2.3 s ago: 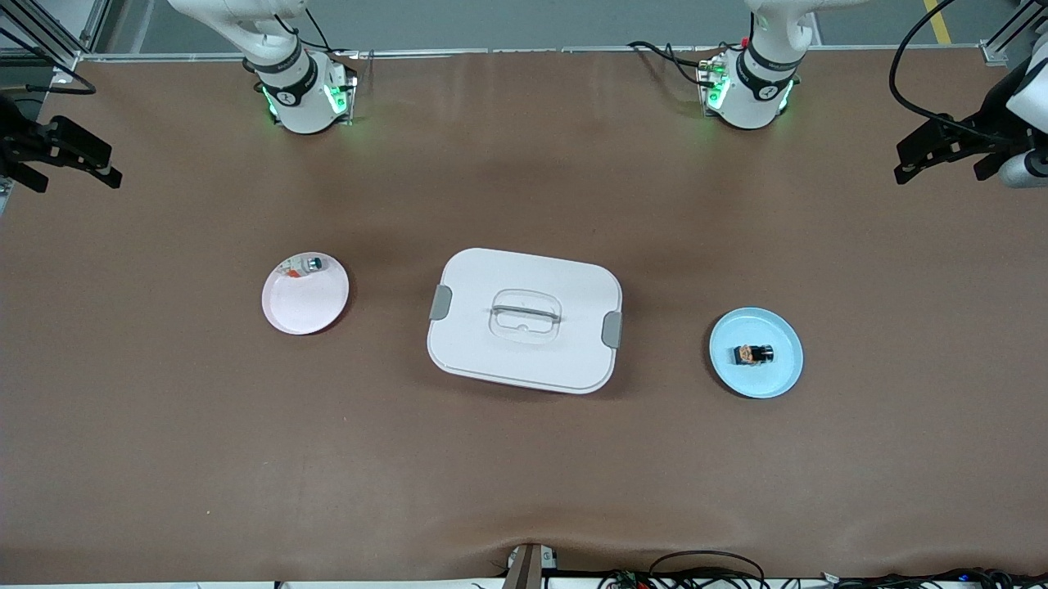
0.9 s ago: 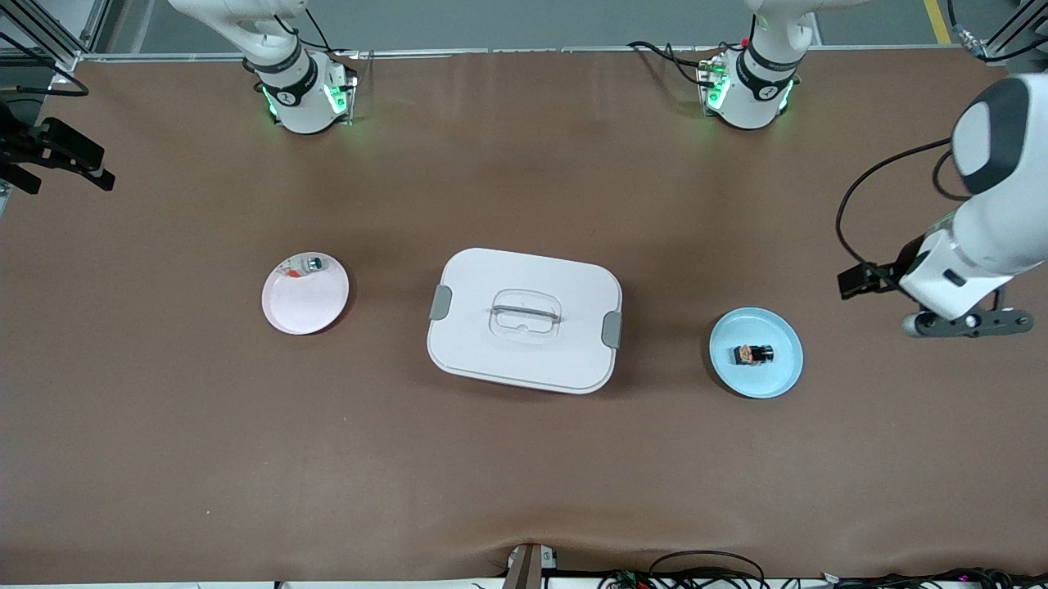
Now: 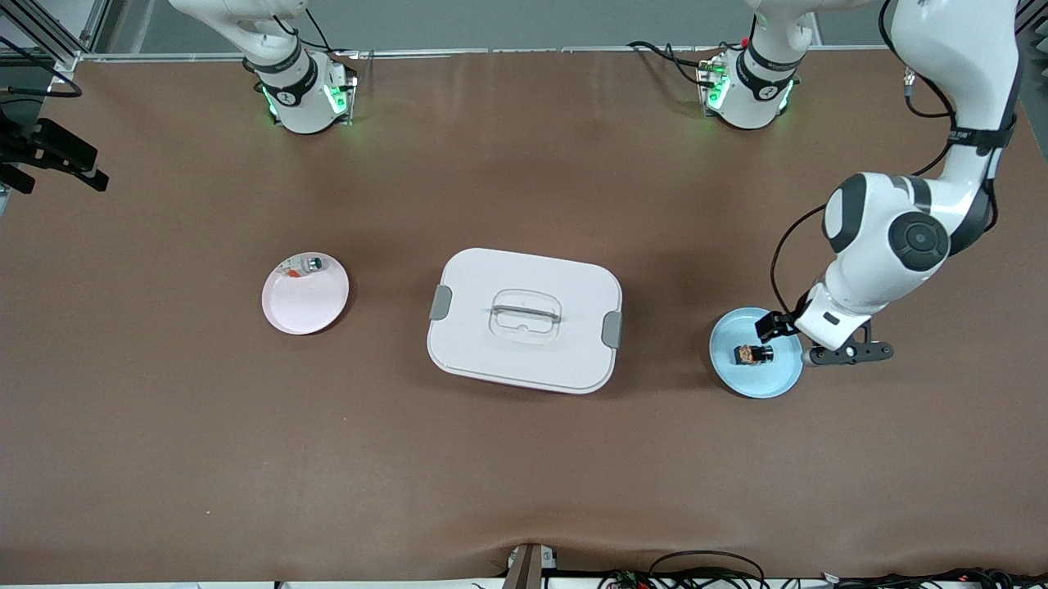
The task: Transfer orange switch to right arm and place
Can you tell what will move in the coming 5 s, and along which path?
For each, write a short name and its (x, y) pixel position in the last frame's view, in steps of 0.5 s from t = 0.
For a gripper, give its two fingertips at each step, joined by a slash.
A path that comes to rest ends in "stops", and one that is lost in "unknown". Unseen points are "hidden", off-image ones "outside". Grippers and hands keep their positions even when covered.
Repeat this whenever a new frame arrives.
black and orange switch: (753, 353) (753, 353) (753, 353) (753, 353) (755, 353) (761, 343) (748, 320) (688, 297) (616, 272) (540, 248) (481, 230)
robot's left gripper: (765, 339)/(812, 335) (747, 352)/(790, 349) (737, 354)/(779, 352) (732, 356)/(774, 354) (738, 359)/(769, 357) (760, 351)/(795, 350) (741, 325)/(778, 319) (668, 303)/(701, 289) (599, 279)/(626, 256) (524, 255)/(547, 224) (472, 244)/(488, 208)
robot's right gripper: (34, 187)/(103, 185) (36, 187)/(105, 185) (36, 187)/(106, 185) (36, 187)/(106, 185) (36, 188)/(105, 185) (38, 188)/(107, 185) (39, 188)/(108, 185) (37, 188)/(105, 185) (34, 188)/(103, 186) (27, 187)/(97, 184) (58, 186)/(123, 181)

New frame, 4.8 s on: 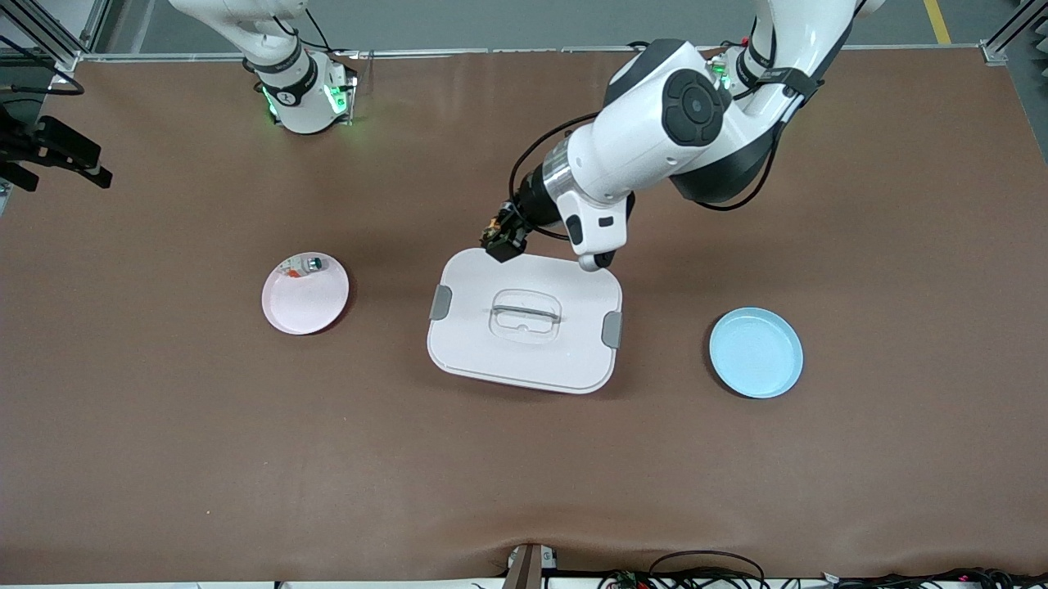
black and orange switch: (495, 234) (460, 223) (450, 222) (452, 229) (453, 231) (454, 231) (454, 231) (454, 231) (454, 231) (455, 235) (458, 242)
robot's left gripper: (485, 247)/(503, 212) (449, 239)/(462, 201) (441, 240)/(451, 202) (446, 249)/(455, 210) (446, 250)/(455, 211) (446, 250)/(456, 211) (446, 251)/(456, 212) (447, 251)/(456, 212) (447, 252)/(457, 213) (449, 255)/(458, 214) (452, 264)/(464, 212)
robot's right gripper: (38, 184)/(107, 181) (125, 191)/(172, 187) (235, 191)/(261, 185) (342, 190)/(371, 174) (382, 212)/(413, 201) (416, 233)/(449, 224) (433, 233)/(465, 222) (440, 239)/(474, 227) (460, 242)/(473, 237) stops

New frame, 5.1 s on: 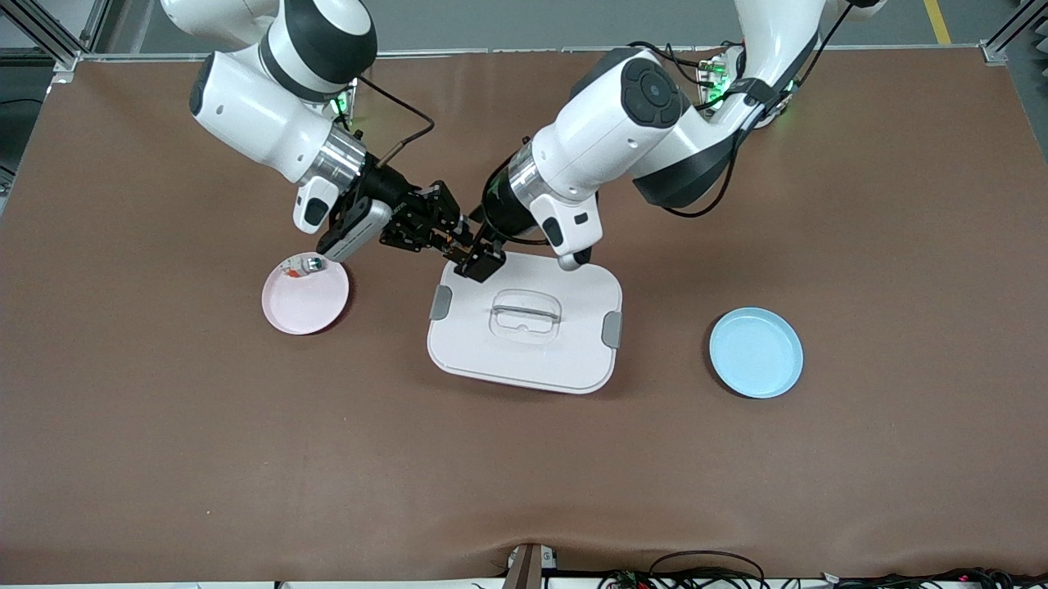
black and orange switch: (458, 244) (408, 250) (340, 260) (297, 273) (291, 281) (291, 287) (292, 293) stops
robot's left gripper: (458, 271)/(471, 221) (540, 300)/(565, 254) (686, 306)/(734, 275) (820, 280)/(885, 263) (855, 242)/(927, 231) (889, 215)/(963, 206) (890, 211)/(963, 202) (887, 206)/(960, 197) stops
robot's right gripper: (458, 252)/(472, 243) (405, 258)/(420, 247) (335, 267)/(346, 251) (291, 281)/(298, 264) (283, 291)/(287, 275) (285, 297)/(288, 282) (293, 302)/(295, 288) (297, 304)/(299, 291) (299, 306)/(302, 292) (297, 318)/(303, 281) (293, 317)/(299, 277)

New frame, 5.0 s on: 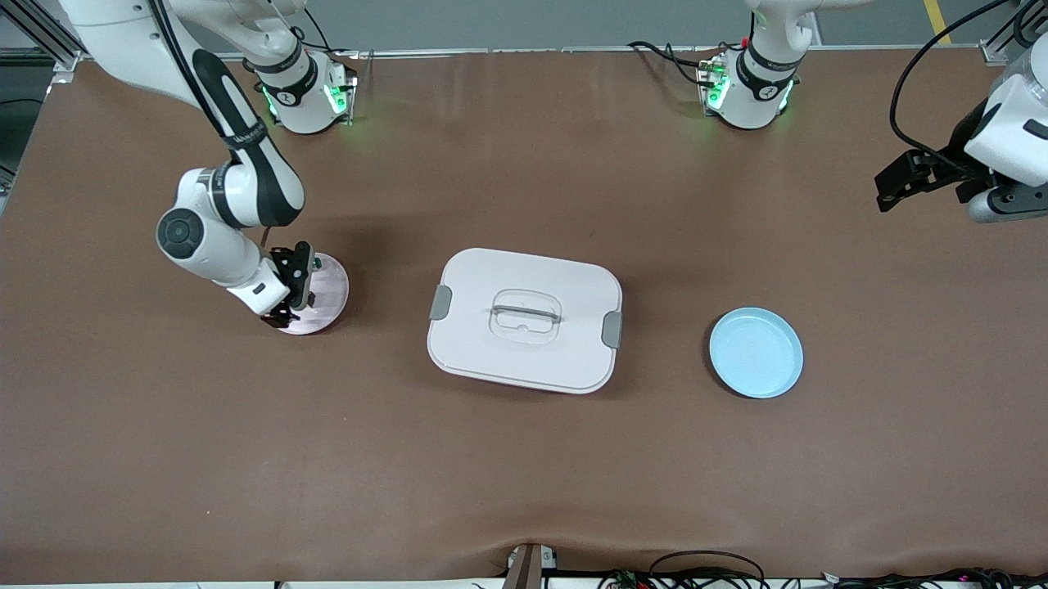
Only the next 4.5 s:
robot's right gripper: (293, 318)/(300, 277) (261, 291)/(280, 248) (214, 273)/(250, 233) (158, 248)/(213, 224) (68, 231)/(133, 217) (39, 228)/(108, 215) (13, 230)/(88, 219) (24, 224)/(95, 223) (29, 213)/(90, 215) (24, 211)/(85, 214)

